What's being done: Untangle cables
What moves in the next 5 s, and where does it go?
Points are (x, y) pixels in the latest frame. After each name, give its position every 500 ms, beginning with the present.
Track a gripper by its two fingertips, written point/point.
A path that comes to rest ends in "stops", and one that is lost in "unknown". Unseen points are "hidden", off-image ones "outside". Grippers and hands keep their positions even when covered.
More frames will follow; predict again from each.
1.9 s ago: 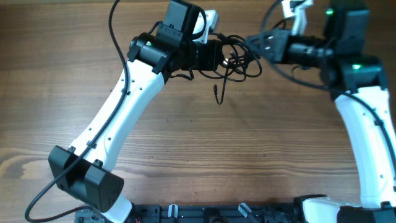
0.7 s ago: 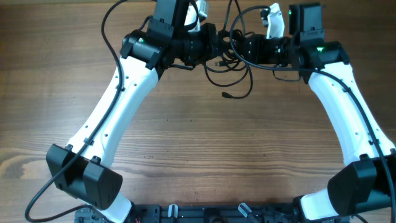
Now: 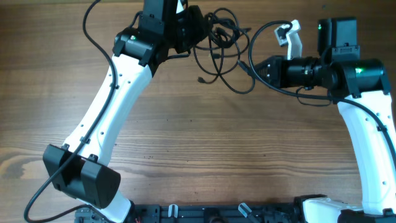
thick black cable: (226, 52) (235, 53) (227, 72) (236, 78) (226, 73) (205, 64) (238, 69) (245, 68) (237, 62) (241, 58) (258, 51)
thin black cable: (220, 40) (232, 46) (224, 67) (231, 72) (218, 70) (193, 65) (222, 63) (229, 58) (223, 52) (224, 51) (241, 48)
robot's left gripper: (211, 25)/(211, 25) (227, 36)/(227, 36) (222, 59)/(222, 59) (230, 65)/(230, 65) (223, 71)/(223, 70) (173, 64)/(173, 64) (224, 55)/(224, 55) (228, 46)/(228, 46) (224, 25)/(224, 25) (224, 25)/(224, 25) (212, 51)/(212, 51)
robot's right gripper: (251, 71)/(252, 71) (237, 64)/(249, 64) (245, 59)/(259, 51) (240, 55)/(252, 46) (287, 36)/(287, 36) (363, 65)/(365, 69) (300, 47)/(311, 47) (257, 59)/(267, 52) (236, 56)/(249, 48) (238, 55)/(241, 53) (297, 41)/(297, 41)

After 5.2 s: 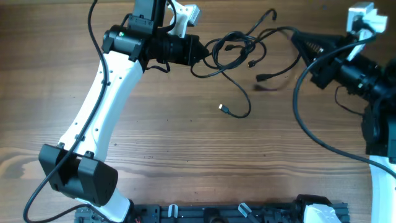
thick black cable: (251, 60) (248, 56) (243, 54) (235, 49) (228, 44) (218, 54) (203, 49) (203, 41) (210, 33) (218, 55) (227, 86)
thin black cable: (236, 48) (237, 48) (236, 49) (228, 46) (219, 41) (210, 47) (200, 38) (198, 30) (206, 25) (218, 49) (231, 82)
robot's left gripper: (206, 53)/(206, 53) (210, 56)/(210, 56) (214, 57)/(214, 57) (232, 37)/(232, 37) (241, 17)/(241, 17) (229, 17)/(229, 17) (202, 6)/(202, 5) (198, 3)/(198, 3) (208, 9)/(208, 9) (185, 52)/(185, 51) (194, 58)/(194, 58)
robot's right gripper: (294, 36)/(295, 35) (265, 19)/(265, 19) (256, 8)/(257, 8) (256, 11)/(256, 11) (243, 14)/(243, 14) (266, 20)/(285, 28) (212, 63)/(224, 61) (192, 49)/(201, 49) (202, 22)/(212, 25) (211, 67)/(211, 67) (244, 113)/(245, 113)

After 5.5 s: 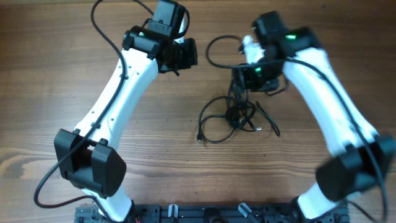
thick black cable: (235, 116) (235, 116) (235, 116) (235, 113) (235, 97) (234, 81) (236, 75) (238, 76) (249, 77) (251, 94) (251, 111)
thin black cable: (244, 114) (244, 114) (244, 114) (242, 110) (234, 92) (225, 74) (222, 68) (223, 70) (225, 79) (234, 92) (243, 104)
robot's left gripper: (190, 59)/(190, 59) (222, 88)/(236, 95) (225, 93)/(234, 105) (243, 95)/(248, 113) (245, 94)/(251, 103) (229, 74)/(229, 73) (226, 58)/(226, 58) (226, 59)/(226, 59) (218, 65)/(221, 63) (215, 56)/(225, 54) (232, 71)/(241, 71)
robot's right gripper: (231, 90)/(249, 89) (265, 77)/(291, 80) (271, 71)/(299, 76) (269, 68)/(300, 72) (269, 68)/(300, 72) (253, 59)/(280, 62) (236, 48)/(253, 52) (235, 55)/(239, 56) (308, 31)/(309, 32) (344, 62)/(345, 63) (336, 90)/(356, 104)

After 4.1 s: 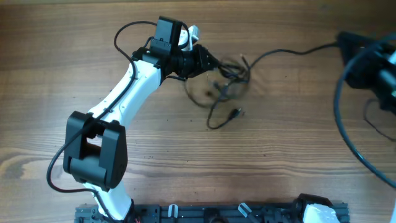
thick black cable: (251, 77) (251, 98) (252, 113) (252, 115) (249, 110) (238, 88) (228, 69) (262, 72) (231, 81) (234, 87) (240, 86)
thin black cable: (225, 81) (236, 95) (243, 105) (242, 102) (241, 93) (235, 64) (235, 42) (280, 53) (230, 65) (231, 69) (238, 69)
robot's left gripper: (213, 66)/(218, 63) (218, 58)/(228, 57) (240, 80)/(247, 80) (239, 102)/(251, 101) (242, 99)/(246, 98) (234, 60)/(234, 60) (235, 30)/(235, 30) outside (199, 43)/(202, 43) (226, 58)/(238, 58) (194, 58)/(211, 54)
robot's right gripper: (343, 34)/(344, 35) (340, 68)/(341, 69) (335, 89)/(357, 103) (335, 88)/(356, 102) (332, 87)/(353, 100) (279, 55)/(291, 60) (240, 47)/(247, 51) (294, 48)/(295, 49) (245, 58)/(245, 58) (236, 65)/(236, 66) (242, 56)/(243, 56)

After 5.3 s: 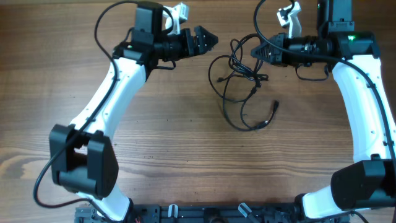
thick black cable: (244, 85) (248, 92) (254, 85) (248, 79) (239, 74) (231, 69) (224, 68) (216, 69) (230, 66) (248, 67) (242, 76)
thin black cable: (241, 69) (244, 76) (251, 71) (243, 64) (231, 57) (222, 51) (221, 51) (216, 51) (221, 52) (217, 54) (204, 55)
robot's left gripper: (198, 46)/(218, 41) (227, 62)/(239, 62) (233, 63)/(234, 63) (224, 44)/(224, 43) (215, 35)/(216, 35) (220, 38)/(220, 38) (224, 41)/(224, 41) (219, 37)/(219, 37) (214, 50)/(214, 50) (207, 57)/(207, 57) (182, 51)/(182, 51)
robot's right gripper: (252, 53)/(252, 53) (242, 59)/(243, 59) (273, 51)/(273, 51) (280, 58)/(286, 60) (238, 55)/(250, 59) (236, 47)/(241, 50) (231, 54)/(235, 57) (221, 56)/(223, 57) (242, 41)/(243, 41) (295, 22)/(295, 22) (341, 49)/(341, 49)

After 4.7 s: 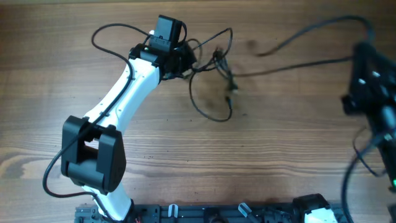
thick black cable: (254, 69) (233, 81) (213, 92) (201, 99) (203, 97) (235, 76) (229, 97) (226, 107) (222, 102) (219, 102) (223, 94)
thin black cable: (212, 56) (199, 54) (187, 53) (177, 52) (177, 50) (167, 57) (170, 78) (155, 90) (150, 89) (148, 89) (151, 86)
robot's left gripper: (189, 61)/(189, 61) (183, 25)/(183, 25) (162, 23)/(162, 23) (169, 29)/(170, 29) (165, 27)/(165, 27) (127, 43)/(127, 43) (140, 50)/(140, 50) (123, 49)/(123, 48) (102, 48)/(102, 48) stops
robot's right gripper: (361, 43)/(361, 43) (302, 53)/(303, 53) (233, 62)/(252, 61) (185, 63)/(200, 65) (187, 57)/(194, 59) (280, 40)/(280, 40) (259, 54)/(259, 54) (217, 64)/(237, 70) (185, 92)/(204, 98) (172, 102)/(180, 105) (178, 88)/(178, 88)

